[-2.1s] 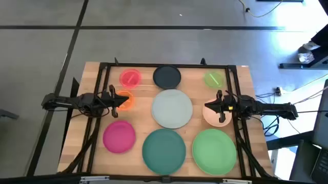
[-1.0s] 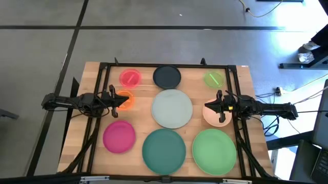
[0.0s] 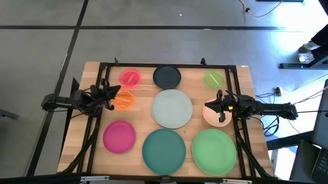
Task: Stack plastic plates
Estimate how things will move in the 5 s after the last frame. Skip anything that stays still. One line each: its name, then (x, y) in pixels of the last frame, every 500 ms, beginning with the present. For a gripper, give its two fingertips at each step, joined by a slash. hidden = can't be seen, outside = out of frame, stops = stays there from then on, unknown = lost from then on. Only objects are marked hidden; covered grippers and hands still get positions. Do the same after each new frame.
large teal plate: (164, 152) (164, 152) (164, 152) (164, 152) (164, 152) (164, 152) (164, 152) (164, 152) (161, 153) (168, 127) (173, 108)
robot's left gripper: (120, 86)/(120, 86) (129, 93)/(129, 93) (149, 105)/(149, 105) (161, 117)/(161, 117) (160, 121)/(160, 124) (154, 126)/(156, 130) (154, 129)/(155, 134) (155, 134)/(156, 136) (158, 131)/(158, 131) (163, 105)/(164, 106) (162, 93)/(162, 94)
robot's right gripper: (205, 104)/(205, 104) (208, 98)/(208, 97) (209, 98)/(209, 97) (198, 106)/(198, 106) (192, 114)/(192, 114) (191, 114)/(191, 114) (191, 114)/(191, 114) (191, 114)/(191, 113) (191, 112)/(191, 111) (191, 107)/(191, 107) (191, 107)/(191, 107)

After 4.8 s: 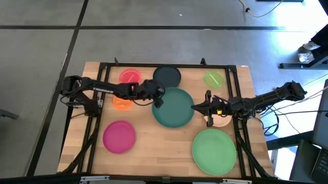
large light green plate: (214, 152) (214, 152) (214, 152) (214, 152) (214, 152) (214, 152) (214, 153) (211, 152) (195, 141) (182, 123) (174, 108)
robot's left gripper: (162, 93)/(163, 93) (162, 94)/(162, 94) (160, 94)/(162, 97) (164, 109)/(165, 113) (159, 128)/(159, 132) stops
robot's right gripper: (191, 107)/(191, 107) (191, 110)/(191, 110) (187, 113)/(187, 113) (190, 128)/(188, 123) (197, 138)/(195, 132) (203, 134)/(202, 128) (204, 134)/(203, 129) (203, 134)/(203, 134) (196, 131)/(196, 131) (184, 95)/(184, 95) (178, 90)/(178, 90)

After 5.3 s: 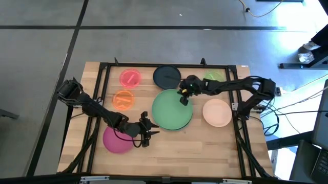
magenta plate: (119, 136) (119, 136) (119, 136) (119, 136) (119, 136) (121, 138) (127, 143) (136, 146) (160, 128) (169, 113) (168, 110)
robot's left gripper: (159, 127)/(160, 132) (157, 130)/(157, 134) (141, 127)/(141, 131) (132, 125)/(131, 129) (131, 124)/(130, 128) (130, 123)/(130, 127) (130, 127)/(130, 127) (139, 130)/(139, 131) (161, 112)/(161, 113) (161, 97)/(161, 97) (160, 97)/(160, 98)
robot's right gripper: (178, 93)/(178, 92) (176, 98)/(177, 92) (176, 129)/(174, 123) (178, 145)/(176, 139) (177, 144)/(175, 138) (177, 144)/(175, 138) (177, 145)/(175, 139) (184, 144)/(182, 138) (186, 143)/(184, 137) stops

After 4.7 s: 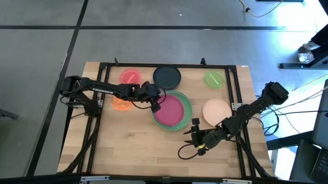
black plate: (167, 77) (167, 77) (167, 77) (167, 77) (168, 77) (166, 79) (168, 84) (170, 89) (172, 101) (171, 111) (172, 113)
robot's left gripper: (160, 97)/(160, 97) (160, 96)/(161, 98) (157, 87)/(160, 90) (150, 77)/(154, 79) (152, 77)/(156, 78) (153, 78)/(155, 79) (155, 74)/(155, 74) (157, 68)/(157, 69) (165, 90)/(165, 90) (166, 98)/(167, 98) (165, 101)/(166, 104)

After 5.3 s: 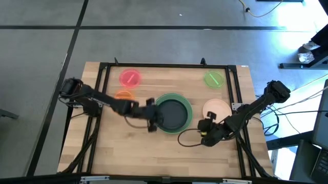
pale peach plate: (217, 112) (217, 112) (215, 111) (205, 106) (183, 111) (176, 111) (173, 113) stops
robot's left gripper: (163, 114)/(163, 118) (157, 135)/(156, 139) (159, 135)/(159, 139) stops
robot's right gripper: (198, 131)/(199, 126) (207, 126)/(209, 121) (209, 124)/(209, 123) (201, 118)/(201, 117) (181, 127)/(181, 127) (176, 125)/(176, 125) (172, 127)/(172, 127) (171, 133)/(171, 129) (183, 120)/(183, 115) (196, 96)/(198, 92) (202, 86)/(206, 83)

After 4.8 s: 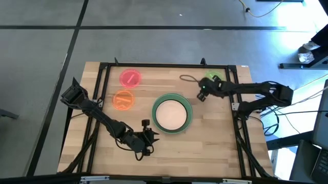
small translucent green plate: (214, 79) (214, 79) (213, 79) (207, 80) (192, 84) (178, 97) (173, 109) (173, 113) stops
robot's left gripper: (159, 135)/(159, 139) (159, 135)/(159, 139) (159, 135)/(159, 139) (159, 135)/(159, 139) (159, 135)/(159, 139) (159, 135)/(159, 139) (159, 135)/(160, 139) (159, 135)/(160, 139) (159, 136)/(159, 140) (146, 124)/(147, 128) (138, 107)/(139, 111)
robot's right gripper: (202, 89)/(204, 86) (204, 85)/(207, 83) (206, 85)/(206, 84) (202, 86)/(202, 85) (189, 90)/(189, 90) (177, 106)/(177, 106) (176, 121)/(176, 121) (175, 124)/(175, 124) (175, 126)/(175, 123) (179, 132)/(179, 128) (181, 129)/(180, 125)

